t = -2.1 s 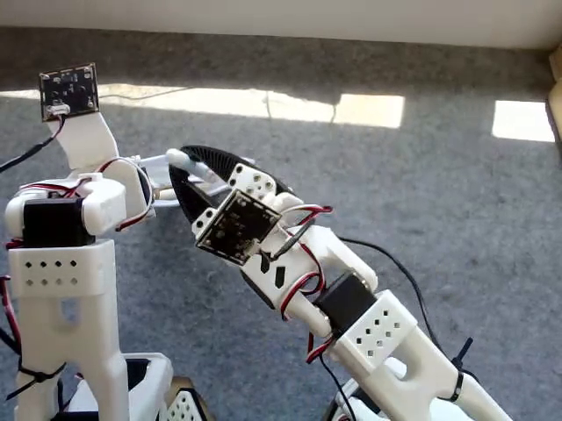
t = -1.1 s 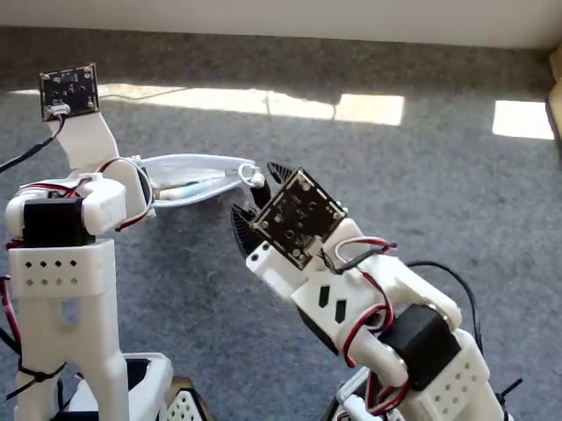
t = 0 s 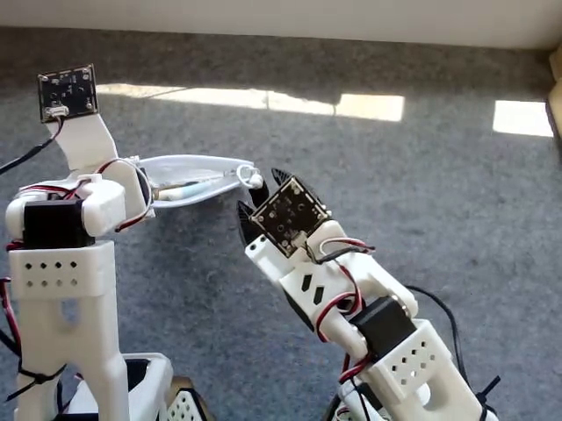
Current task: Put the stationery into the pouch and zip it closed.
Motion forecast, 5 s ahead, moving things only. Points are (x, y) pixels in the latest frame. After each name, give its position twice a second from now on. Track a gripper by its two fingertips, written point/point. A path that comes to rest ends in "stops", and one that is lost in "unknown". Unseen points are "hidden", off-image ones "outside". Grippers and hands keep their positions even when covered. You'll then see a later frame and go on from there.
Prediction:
translucent white zipper pouch: (191, 182) (191, 182) (191, 182) (189, 185) (208, 185) (234, 180) (268, 173) (300, 185) (322, 197) (327, 193) (327, 192)
peach and mint pen: (186, 190) (186, 190) (186, 190) (184, 193) (202, 190) (212, 188) hidden hidden (289, 209) (291, 205) (291, 205)
left gripper: (140, 185)/(148, 187) (140, 185)/(148, 187) (140, 185)/(148, 187) (139, 186)/(146, 188) (177, 172)/(184, 175) (231, 157)/(238, 161) (293, 152)/(300, 157) (300, 147)/(326, 161) (262, 144)/(309, 178) (237, 184)/(260, 233) (253, 192)/(278, 240)
right gripper: (239, 201)/(271, 168) (242, 201)/(269, 177) (244, 201)/(267, 182) (244, 198)/(256, 189) (260, 226)/(270, 218) (272, 250)/(282, 242) (276, 261)/(286, 253) (277, 260)/(287, 252) (281, 256)/(292, 249) (292, 248)/(306, 241) (293, 248)/(306, 241)

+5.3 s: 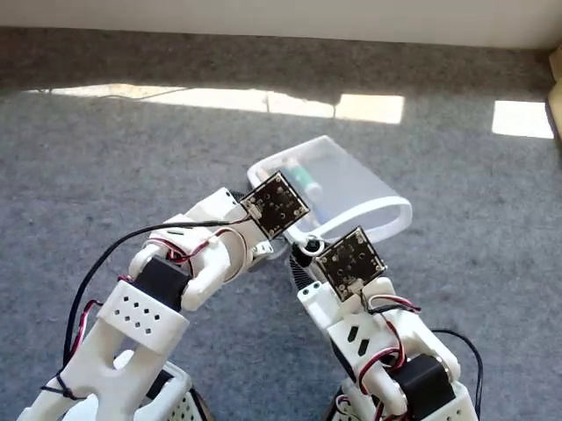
translucent white zipper pouch: (328, 192) (330, 190) (332, 188) (334, 185) (334, 181) (334, 178) (334, 177) (331, 178) (324, 181) stops
peach and mint pen: (292, 204) (292, 200) (293, 196) (294, 191) (296, 187) (295, 186) (295, 185) (291, 187) (282, 191) (277, 194) (277, 194)
left gripper: (263, 196)/(289, 244) (273, 200)/(296, 249) (283, 203)/(304, 252) (292, 202)/(313, 250) (300, 206)/(315, 238) (304, 207)/(312, 227) (303, 205)/(309, 222) (301, 204)/(312, 222) (297, 205)/(323, 231) (296, 205)/(325, 234) (301, 206)/(315, 227)
right gripper: (293, 247)/(306, 240) (294, 247)/(307, 240) (296, 247)/(309, 240) (302, 243)/(315, 237) (307, 239)/(320, 234) (320, 230)/(333, 225) (340, 216)/(351, 211) (349, 209)/(360, 204) (343, 210)/(354, 206) stops

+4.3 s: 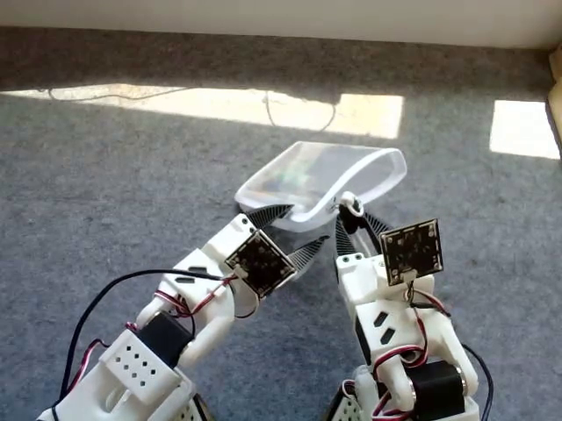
translucent white zipper pouch: (320, 182) (320, 182) (319, 181) (311, 186) (305, 194) (303, 200) (300, 200) (275, 185) (217, 155) (198, 168) (211, 185)
peach and mint pen: (277, 194) (277, 194) (277, 195) (270, 204) hidden hidden hidden hidden hidden hidden hidden
left gripper: (294, 205)/(329, 237) (299, 206)/(319, 230) (303, 208)/(312, 223) (296, 215)/(302, 226) (287, 221)/(294, 232) (281, 225)/(288, 236) (272, 221)/(280, 232) (247, 203)/(256, 213) (203, 170)/(212, 178) (208, 170)/(217, 180) (223, 184)/(246, 199)
right gripper: (339, 211)/(350, 207) (339, 211)/(350, 207) (337, 212)/(349, 207) (339, 205)/(352, 200) (357, 193)/(370, 188) (381, 180)/(395, 175) (387, 177)/(400, 173) (388, 184)/(418, 181) (388, 197)/(452, 198) stops

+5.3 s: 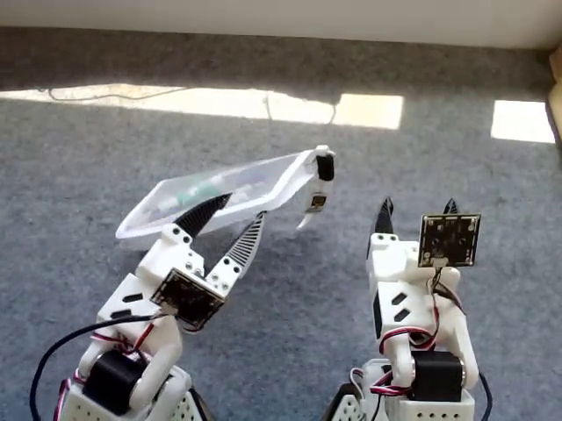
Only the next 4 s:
translucent white zipper pouch: (220, 196) (240, 241) stops
peach and mint pen: (204, 208) (229, 259) stops
left gripper: (233, 193)/(265, 211) (217, 192)/(233, 201) (188, 190)/(191, 192) (158, 198)/(162, 199) (156, 237)/(160, 238) (153, 270)/(157, 271) (154, 282)/(158, 283) stops
right gripper: (388, 197)/(452, 198) (388, 197)/(439, 197) (391, 198)/(417, 198) (390, 206)/(394, 206) (372, 233)/(377, 233) (364, 263)/(369, 263) (361, 293)/(366, 293) stops

